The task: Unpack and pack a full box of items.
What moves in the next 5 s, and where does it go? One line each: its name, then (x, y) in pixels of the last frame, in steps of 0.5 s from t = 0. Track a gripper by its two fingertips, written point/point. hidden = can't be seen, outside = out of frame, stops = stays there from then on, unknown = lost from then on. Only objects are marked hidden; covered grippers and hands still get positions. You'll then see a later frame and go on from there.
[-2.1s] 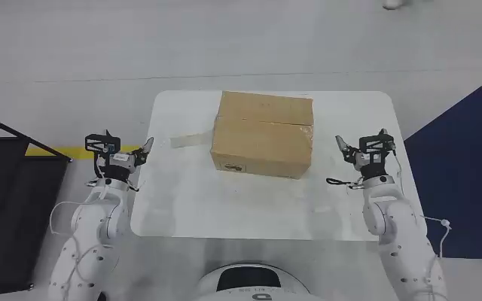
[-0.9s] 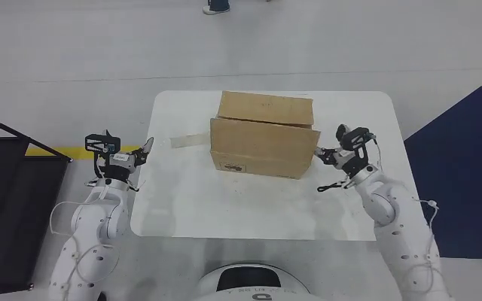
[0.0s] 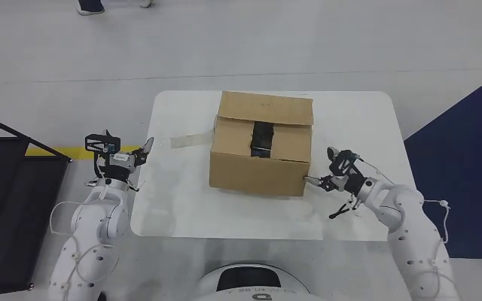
cardboard box: (261, 141) (261, 142) (261, 144) (261, 140) (261, 135) (261, 135) (261, 135) (261, 135) (261, 135) (258, 134) (254, 133)
robot's left gripper: (105, 132)/(155, 139) (105, 132)/(155, 139) (105, 132)/(155, 139) (105, 132)/(155, 139) (105, 132)/(155, 139) (105, 132)/(155, 139) (105, 132)/(155, 139) (105, 132)/(155, 139) (105, 132)/(155, 139) (102, 131)/(152, 137) (83, 133)/(129, 131)
robot's right gripper: (303, 182)/(327, 150) (315, 174)/(341, 143) (308, 155)/(339, 131) (293, 123)/(335, 109) (285, 77)/(331, 71) (275, 77)/(317, 70) (272, 77)/(313, 72) (248, 120)/(272, 109) (226, 129)/(253, 124) (208, 125)/(226, 116) (173, 159)/(197, 131)

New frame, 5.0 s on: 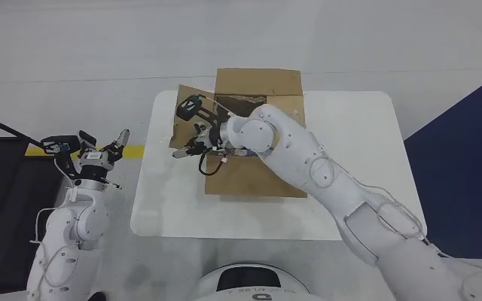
robot's left gripper: (83, 133)/(129, 131) (123, 110)/(172, 121) (145, 113)/(187, 127) (133, 81)/(184, 101) (220, 104)/(252, 135) (245, 104)/(272, 135) (291, 92)/(321, 132) (286, 93)/(314, 128) (186, 57)/(240, 85) (98, 103)/(150, 107) (101, 115)/(149, 117)
robot's right gripper: (173, 159)/(197, 131) (175, 151)/(196, 124) (284, 115)/(306, 100) (301, 117)/(320, 120) (301, 129)/(309, 131) (302, 137)/(300, 138) (341, 135)/(329, 137) (384, 155)/(370, 148) (340, 125)/(342, 114) (319, 115)/(334, 104) (245, 139)/(273, 111)

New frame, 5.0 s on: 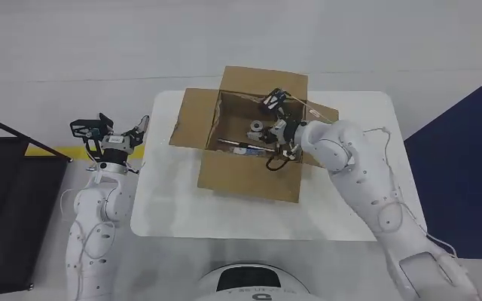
steel cylindrical bushing: (256, 129) (256, 130) (255, 131) (262, 129) (300, 115) (333, 109) (347, 133) (360, 157) (355, 157) (351, 154) (351, 154)
robot's right gripper: (245, 139)/(273, 111) (237, 143)/(265, 116) (236, 140)/(263, 115) (243, 134)/(254, 123) (233, 115)/(241, 107) (348, 105)/(361, 104) (358, 140)/(369, 142) (359, 148)/(370, 151) (355, 145)/(371, 149) (350, 129)/(391, 139) (331, 110)/(369, 113)

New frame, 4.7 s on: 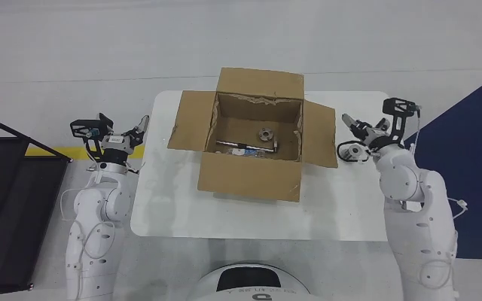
metal flange with holes: (266, 135) (266, 135) hidden hidden hidden hidden hidden (256, 129) (281, 130) (321, 131) (362, 133)
robot's right gripper: (340, 115)/(379, 122) (328, 110)/(366, 112) (248, 135)/(276, 105) (248, 145)/(266, 123) (252, 143)/(265, 129) (256, 140)/(269, 127) (262, 134)/(265, 131) (252, 126)/(255, 123) (263, 123)/(267, 119) (281, 122)/(285, 118) (355, 128)/(360, 127)

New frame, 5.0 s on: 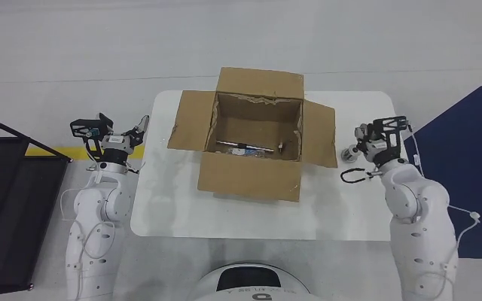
metal flange with holes: (362, 133) (368, 157) (369, 168) (367, 169) (365, 169) hidden (364, 169) (366, 167) (366, 166) (366, 164) (365, 162)
robot's right gripper: (355, 128)/(360, 127) (371, 155)/(376, 155) (363, 158)/(368, 158) (355, 162)/(373, 161) (354, 148)/(372, 143) (327, 154)/(366, 134) (240, 150)/(269, 115) (244, 142)/(264, 116) (263, 144)/(280, 129) (269, 147)/(284, 135) (272, 136)/(272, 135)

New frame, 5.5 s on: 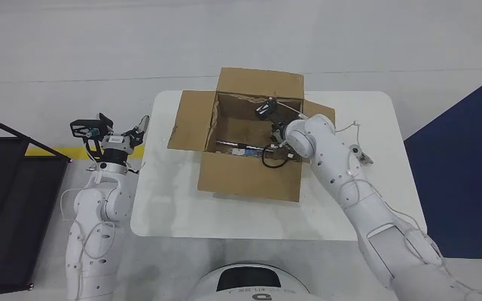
small brass fitting: hidden hidden (270, 128) (309, 126) (345, 147) (353, 169) (354, 173) (354, 176) (355, 177) stops
robot's right gripper: (272, 132)/(272, 131) (269, 139)/(279, 131) (269, 134)/(271, 133) (281, 117)/(284, 115) (361, 149)/(364, 149) (349, 167)/(351, 167) (351, 171)/(353, 172) (347, 174)/(355, 174) (346, 174)/(358, 175) (361, 167)/(379, 168) (351, 167)/(386, 162)

